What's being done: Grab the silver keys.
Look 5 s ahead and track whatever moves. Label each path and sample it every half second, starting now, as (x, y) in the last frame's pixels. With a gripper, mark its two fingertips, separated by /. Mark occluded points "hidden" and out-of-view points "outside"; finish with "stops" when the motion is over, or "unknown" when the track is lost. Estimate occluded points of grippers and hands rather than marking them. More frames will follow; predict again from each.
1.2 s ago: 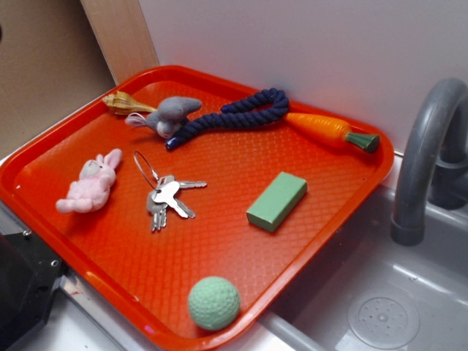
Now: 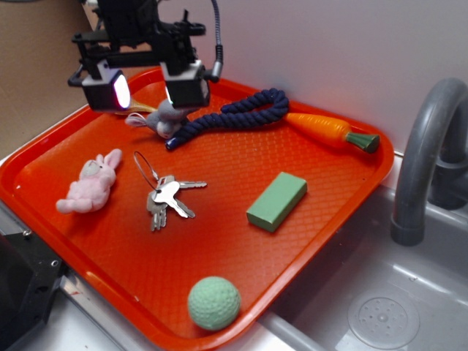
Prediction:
silver keys on a wire ring: (167, 195) (167, 195) (167, 195) (167, 195) (167, 195) (166, 194) (168, 189) (173, 181) stops
robot's right gripper: (127, 111)/(188, 109) (117, 131)/(173, 124) (97, 148)/(150, 141) (107, 167)/(162, 160) (129, 183)/(178, 176) (135, 186)/(154, 184) (168, 185)/(182, 184) (166, 170)/(181, 169) (148, 103)/(168, 100) (115, 115)/(165, 108) (81, 128)/(140, 114)

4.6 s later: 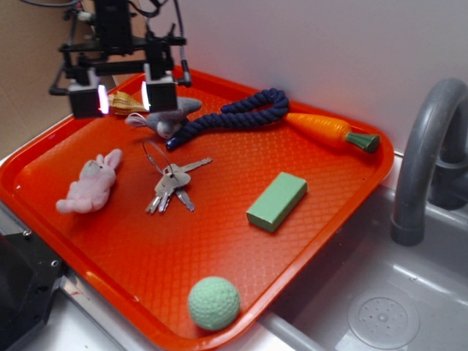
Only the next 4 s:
silver keys on a wire ring: (173, 181) (173, 181) (173, 181) (173, 181) (180, 178) (188, 176) (192, 179) (175, 149) (165, 132)
robot's right gripper: (103, 114)/(158, 107) (82, 135)/(139, 117) (109, 149)/(165, 128) (121, 166)/(176, 144) (157, 183)/(207, 161) (181, 180)/(219, 164) (184, 176)/(204, 169) (182, 167)/(196, 164) (138, 60)/(150, 60)

